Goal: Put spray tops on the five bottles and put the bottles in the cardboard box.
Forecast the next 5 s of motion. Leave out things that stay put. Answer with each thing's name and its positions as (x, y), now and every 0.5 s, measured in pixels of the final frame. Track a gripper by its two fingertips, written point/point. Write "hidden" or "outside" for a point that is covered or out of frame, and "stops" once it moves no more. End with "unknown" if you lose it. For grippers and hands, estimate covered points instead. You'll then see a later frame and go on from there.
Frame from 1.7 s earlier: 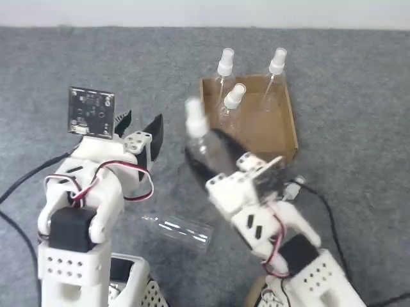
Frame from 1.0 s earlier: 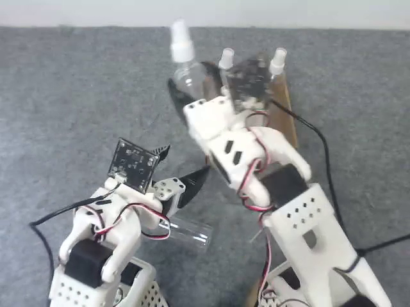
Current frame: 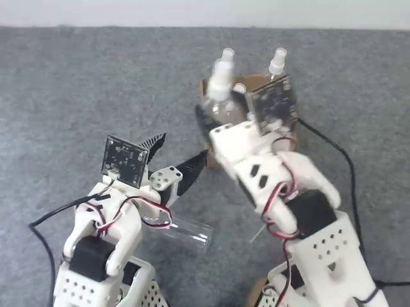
clear bottle with white spray top: (224, 107) (264, 91) (283, 83) (278, 87) (277, 93) (278, 95) (279, 96) (282, 101) (280, 105) (275, 105) (274, 106)
left gripper: (166, 133)/(208, 150) (152, 131)/(195, 143) (141, 128)/(184, 138) (139, 127)/(182, 136) (139, 127)/(183, 136) (139, 127)/(183, 136) (139, 127)/(183, 136) (139, 127)/(183, 136) (139, 127)/(183, 136) (139, 127)/(183, 136) (92, 122)/(138, 126)
right gripper: (197, 106)/(232, 91) (244, 88)/(275, 82) (266, 77)/(296, 77) (263, 80)/(290, 80) (263, 85)/(289, 84) (264, 87)/(290, 87) (265, 88)/(292, 88) (266, 88)/(297, 88) (270, 90)/(304, 90) (276, 94)/(312, 94) (223, 138)/(249, 121)

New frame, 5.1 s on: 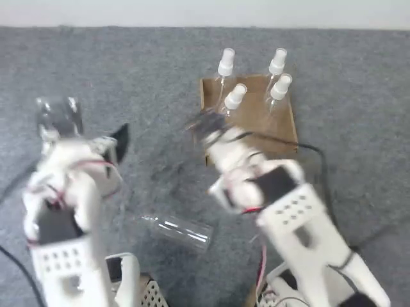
clear plastic bottle: (179, 231) (179, 231) hidden hidden (255, 166) (344, 163) hidden hidden hidden hidden hidden
left gripper: (80, 120)/(127, 123) (18, 134)/(58, 122) (19, 133)/(60, 120) (19, 133)/(60, 120) (38, 125)/(81, 116) (163, 133)/(196, 145) (263, 163)/(287, 185) (281, 179)/(298, 195) (284, 182)/(293, 191) (257, 161)/(266, 169) (230, 140)/(240, 147)
right gripper: (209, 148)/(233, 128) (176, 239)/(189, 212) (177, 242)/(187, 221) (181, 234)/(192, 213) (225, 197)/(239, 175) (329, 178)/(349, 159) (392, 185)/(409, 171) (398, 191)/(409, 179) (397, 191)/(409, 179) (394, 188)/(409, 176) (391, 186)/(409, 173)

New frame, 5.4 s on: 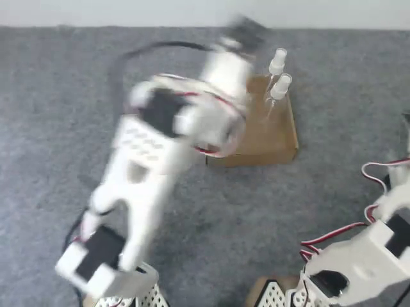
clear plastic bottle: (407, 179) (368, 154) (364, 151) (364, 152) hidden hidden (368, 160) (370, 161) (372, 159) (357, 149) hidden
white spray top with tube: hidden (122, 163) (144, 181) (154, 192) (149, 189) (138, 174) (138, 185) (138, 185) (138, 183) (130, 170) (110, 131)
left gripper: (208, 123)/(218, 129) (126, 141)/(137, 143) (145, 159)/(155, 161) (154, 163)/(165, 165) (148, 161)/(159, 163) (137, 144)/(148, 146) (135, 155)/(147, 157) (135, 155)/(147, 157) (134, 151)/(146, 152) (126, 127)/(138, 128) (96, 91)/(114, 88)
right gripper: (388, 184)/(409, 170) (347, 163)/(372, 155) (343, 160)/(368, 152) (344, 161)/(368, 153) (346, 168)/(370, 160) (348, 171)/(373, 164) (349, 160)/(375, 157) (348, 160)/(375, 161) (350, 150)/(377, 152) (335, 135)/(364, 133) (257, 136)/(284, 124)

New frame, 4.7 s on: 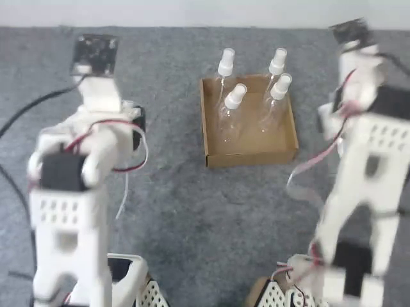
clear plastic bottle: (349, 145) hidden (179, 163) (176, 163) (175, 164) (181, 164) (181, 160) (184, 153) stops
white spray top with tube: (126, 164) (100, 110) (99, 91) (106, 81) (127, 97) (163, 129) (173, 137) (177, 134) stops
left gripper: (122, 115)/(135, 116) (78, 75)/(101, 69) (63, 52)/(88, 42) (72, 44)/(94, 33) (100, 58)/(119, 49) (145, 100)/(163, 96) (156, 108)/(175, 107) (155, 102)/(184, 105) (132, 75)/(161, 77) (137, 93)/(165, 96) (97, 104)/(127, 102)
right gripper: (328, 128)/(357, 125) (210, 142)/(236, 123) (162, 166)/(184, 141) (156, 168)/(177, 141) (154, 169)/(176, 143) (161, 169)/(183, 143) (161, 167)/(183, 138) (165, 153)/(190, 130) stops

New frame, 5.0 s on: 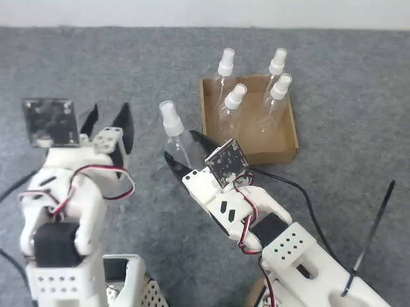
clear plastic bottle: (184, 153) (195, 139) (193, 104) (179, 113) (195, 128) (249, 124) (258, 123) (260, 125) (260, 128) (259, 131) (258, 134)
white spray top with tube: (177, 134) (188, 119) (187, 83) (170, 90) (192, 112) (249, 107) (259, 107) (261, 110) (261, 113) (261, 117) (260, 120)
left gripper: (97, 104)/(127, 102) (139, 135)/(164, 138) (149, 139)/(187, 148) (144, 138)/(183, 150) (149, 137)/(190, 152) (124, 138)/(150, 139) (122, 135)/(146, 136) stops
right gripper: (164, 152)/(190, 130) (176, 136)/(204, 118) (174, 104)/(204, 88) (160, 114)/(188, 94) (170, 125)/(204, 106) (231, 117)/(263, 107) (242, 114)/(273, 106) (245, 116)/(275, 109) (245, 119)/(274, 112) (244, 124)/(274, 117) (244, 129)/(273, 122)

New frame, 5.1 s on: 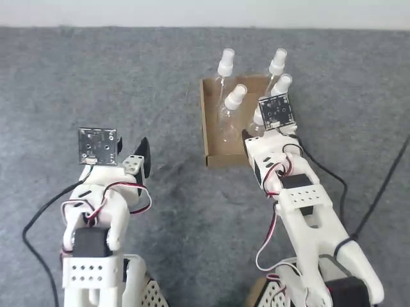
left gripper: (122, 136)/(145, 137) (122, 136)/(145, 137) (122, 136)/(145, 137) (122, 136)/(145, 137) (122, 136)/(145, 137) (122, 136)/(145, 137) (121, 136)/(145, 137) (115, 139)/(139, 138) (97, 154)/(121, 150) (104, 177)/(126, 174) (111, 194)/(133, 191)
right gripper: (243, 130)/(272, 123) (245, 130)/(274, 123) (246, 129)/(276, 122) (247, 129)/(278, 122) (249, 128)/(281, 121) (251, 126)/(285, 120) (257, 120)/(292, 115) (275, 126)/(308, 123) (287, 160)/(313, 157) (282, 187)/(304, 182) (287, 210)/(307, 206)

